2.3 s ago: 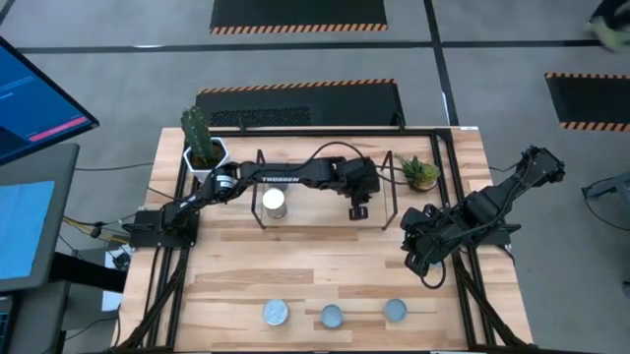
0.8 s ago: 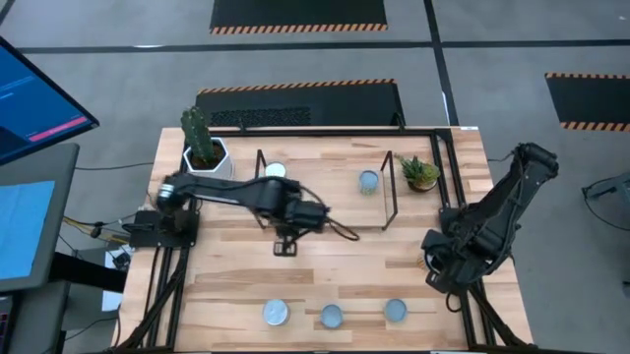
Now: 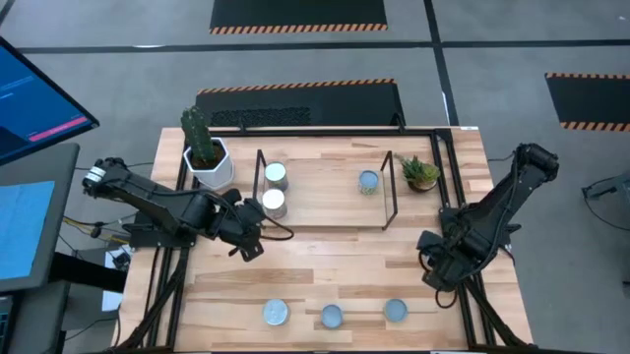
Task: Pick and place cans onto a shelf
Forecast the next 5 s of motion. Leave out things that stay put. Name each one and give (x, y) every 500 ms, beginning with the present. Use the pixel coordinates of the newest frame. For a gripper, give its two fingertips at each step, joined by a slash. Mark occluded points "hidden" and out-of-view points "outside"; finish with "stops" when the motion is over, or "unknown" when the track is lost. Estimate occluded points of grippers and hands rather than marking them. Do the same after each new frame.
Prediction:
orange patterned can: (428, 261) (426, 260) (426, 259) (403, 250) (351, 217) (337, 188) hidden hidden hidden (348, 207) (347, 208)
robot's right gripper: (432, 262)/(434, 257) (424, 269)/(430, 256) (425, 266)/(431, 259) (419, 271)/(419, 271) (352, 221)/(353, 220) (335, 189)/(335, 188) (340, 213)/(340, 212) (343, 221)/(343, 219) (342, 216)/(344, 210) (351, 200)/(353, 193) (370, 188)/(372, 181)

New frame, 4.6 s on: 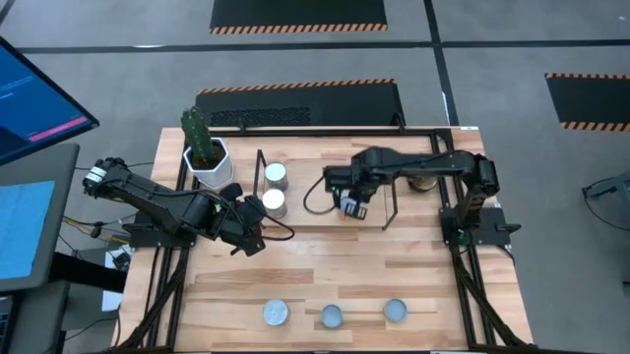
robot's right gripper: (359, 194)/(361, 187) (370, 189)/(372, 183) (365, 191)/(367, 182) (365, 188)/(369, 176) (362, 188)/(368, 177) (365, 190)/(369, 182) (358, 186)/(359, 185) (343, 187)/(343, 186) stops

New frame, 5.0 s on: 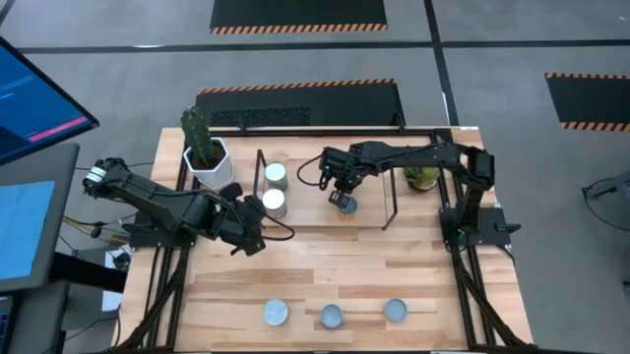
small silver-lidded can: (395, 310) (395, 310) (395, 310) (395, 310) (395, 310) (395, 310) (395, 310) (395, 310) (395, 310) (387, 299) (373, 282)
robot's right gripper: (339, 187)/(340, 184) (338, 188)/(341, 181) (344, 190)/(350, 182) (383, 258)/(385, 248) (390, 294)/(393, 285) (399, 309)/(402, 300) (416, 265)/(422, 257) (400, 290)/(404, 284) (398, 305)/(401, 298) (393, 309)/(396, 302) (371, 284)/(377, 279)

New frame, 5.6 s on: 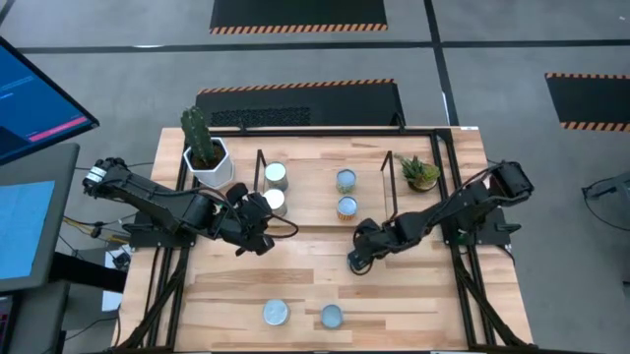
robot's right gripper: (358, 257)/(364, 253) (357, 254)/(363, 250) (356, 252)/(362, 249) (356, 254)/(362, 251) (356, 253)/(362, 249) (359, 260)/(363, 256) (361, 260)/(362, 259) (362, 257)/(362, 257) (366, 231)/(366, 231) (370, 190)/(370, 190) (367, 168)/(367, 167)

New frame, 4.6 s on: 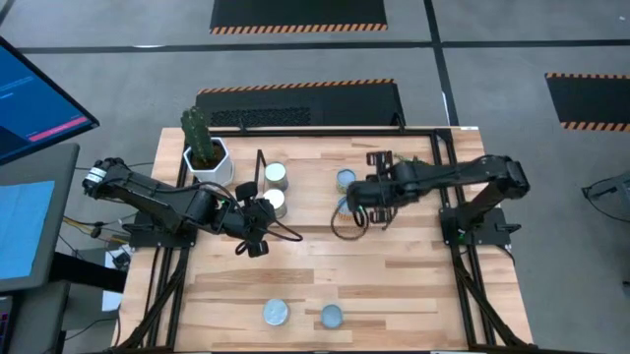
robot's right gripper: (369, 183)/(369, 183) (366, 167)/(366, 166) (364, 173)/(364, 173) (370, 179)/(370, 179) (370, 177)/(370, 176) (367, 174)/(367, 173) (368, 175)/(368, 171) (366, 178)/(366, 174) (358, 189)/(358, 185) (353, 270)/(352, 265) (330, 308)/(329, 303)

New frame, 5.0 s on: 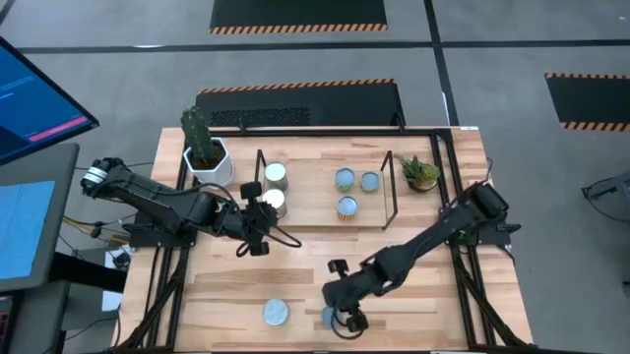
small silver-lidded can: (332, 316) (332, 316) (332, 316) (331, 316) (330, 317) (329, 317) (327, 310) (347, 279) (362, 251) (366, 234) (369, 217)
robot's left gripper: (277, 214)/(278, 218) (277, 214)/(278, 218) (278, 216)/(278, 219) (269, 259)/(269, 263) (261, 273)/(260, 277) (260, 273)/(259, 278) (261, 271)/(261, 275) (263, 267)/(262, 272) (266, 255)/(266, 259) (270, 245)/(270, 249) (270, 242)/(270, 246)
robot's right gripper: (330, 308)/(329, 303) (331, 335)/(329, 330) (340, 347)/(337, 340) (344, 346)/(334, 329) (342, 333)/(333, 318) (341, 330)/(333, 315) (333, 316)/(330, 309) (343, 294)/(343, 294) (369, 246)/(369, 245) (370, 227)/(370, 227) (368, 225)/(368, 225)

